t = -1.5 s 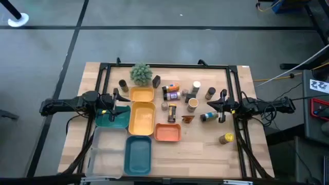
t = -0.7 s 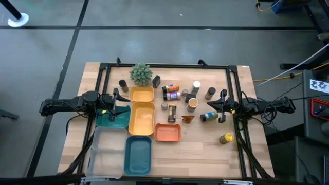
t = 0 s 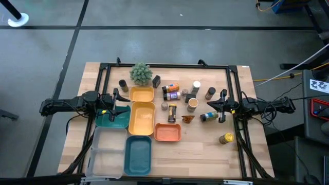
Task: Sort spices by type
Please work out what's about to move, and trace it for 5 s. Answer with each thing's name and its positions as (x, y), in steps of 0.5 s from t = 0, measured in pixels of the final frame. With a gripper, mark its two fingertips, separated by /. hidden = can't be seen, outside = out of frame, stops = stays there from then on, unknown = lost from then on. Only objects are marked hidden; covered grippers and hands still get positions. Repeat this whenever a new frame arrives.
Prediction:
robot's right gripper: (207, 103)/(207, 103) (207, 103)/(207, 103) (207, 103)/(207, 103) (208, 97)/(209, 94) (210, 92)/(215, 86) (216, 87)/(221, 81) (213, 87)/(220, 81) (211, 89)/(218, 84) (209, 91)/(216, 87) (208, 93)/(214, 88) (208, 94)/(212, 91)

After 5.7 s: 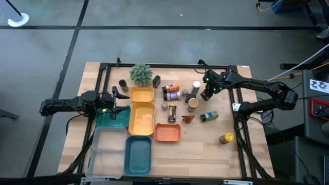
red-brown spice jar with black lid: (210, 92) (209, 82) (183, 88) (161, 99) (153, 105) (151, 105) (151, 104) (151, 105) (151, 106) (150, 108) (150, 109)
robot's left gripper: (130, 98)/(130, 107) (130, 98)/(130, 107) (130, 97)/(130, 106) (130, 97)/(130, 106) (130, 94)/(130, 101) (136, 97)/(136, 103) (145, 103)/(145, 105) (146, 105)/(146, 105) (146, 107)/(146, 107) stops
robot's right gripper: (206, 93)/(210, 89) (203, 79)/(208, 76) (187, 82)/(191, 77) (161, 103)/(161, 96) (154, 107)/(153, 100) (152, 107)/(152, 100) (152, 107)/(152, 100) (153, 107)/(152, 100) (152, 108)/(152, 102) stops

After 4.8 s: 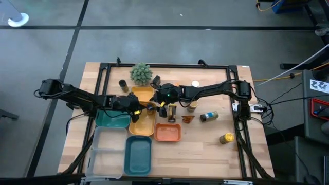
robot's left gripper: (146, 108)/(146, 108) (142, 106)/(142, 106) (138, 94)/(138, 95) (125, 75)/(131, 79) (119, 78)/(126, 80) (118, 82)/(125, 84) (118, 84)/(125, 87) (118, 85)/(125, 88) (117, 84)/(124, 87) (119, 83)/(126, 86) (121, 83)/(128, 86)
robot's right gripper: (150, 109)/(150, 101) (151, 108)/(150, 99) (157, 96)/(158, 87) (169, 88)/(171, 79) (173, 88)/(175, 78) stops

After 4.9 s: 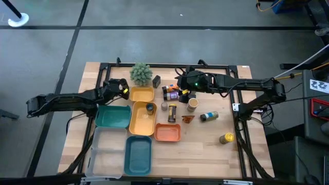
olive-green spice jar with black lid: (124, 85) (124, 84) (124, 83) (124, 81) (126, 78) (134, 94) (137, 107) (139, 109) stops
robot's left gripper: (121, 83)/(127, 86) (121, 82)/(127, 86) (121, 82)/(126, 85) (121, 81)/(126, 84) (122, 75)/(127, 78) (133, 91)/(134, 96) (136, 105)/(136, 111) (139, 106)/(140, 112) (141, 107)/(141, 113) (141, 105)/(142, 111) (141, 104)/(142, 110)

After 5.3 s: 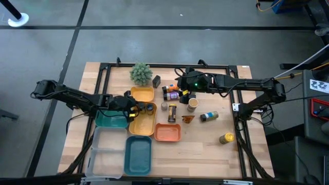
orange-labelled spice bottle with black cap: (171, 88) (171, 88) (171, 88) (171, 88) (171, 88) (171, 88) (171, 88) (170, 88) (168, 84) (164, 83) (158, 90)
robot's left gripper: (141, 104)/(142, 110) (141, 103)/(142, 110) (141, 103)/(142, 111) (138, 102)/(139, 111) (138, 101)/(139, 109) (138, 101)/(139, 109) (138, 101)/(139, 109) (138, 101)/(139, 109) (138, 98)/(140, 106) (139, 95)/(141, 103) (136, 89)/(140, 96)
robot's right gripper: (173, 89)/(175, 79) (173, 89)/(175, 79) (173, 89)/(175, 79) (173, 81)/(175, 73) (172, 84)/(174, 77) (172, 88)/(173, 81) (172, 91)/(173, 84) (172, 90)/(173, 85) (170, 86)/(170, 81) (167, 86)/(167, 81) (160, 94)/(160, 89)

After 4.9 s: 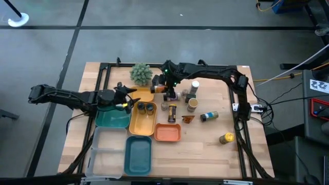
orange-labelled spice bottle with black cap: (159, 89) (152, 94) (152, 94) (153, 94) (153, 95) (151, 95) (147, 94) (143, 94) (140, 94) (138, 95) (138, 98)
robot's left gripper: (137, 90)/(140, 98) (136, 86)/(141, 93) (139, 86)/(144, 93) (141, 87)/(145, 93) (142, 87)/(146, 94) (142, 87)/(145, 94) (138, 90)/(140, 99) (137, 91)/(139, 100) (140, 89)/(141, 98) stops
robot's right gripper: (162, 92)/(162, 88) (155, 97)/(154, 92) (155, 97)/(154, 92) (155, 99)/(154, 93) (155, 100)/(153, 95) (153, 100)/(152, 94) (149, 97)/(148, 91) (144, 96)/(143, 91) (139, 96)/(139, 90) stops

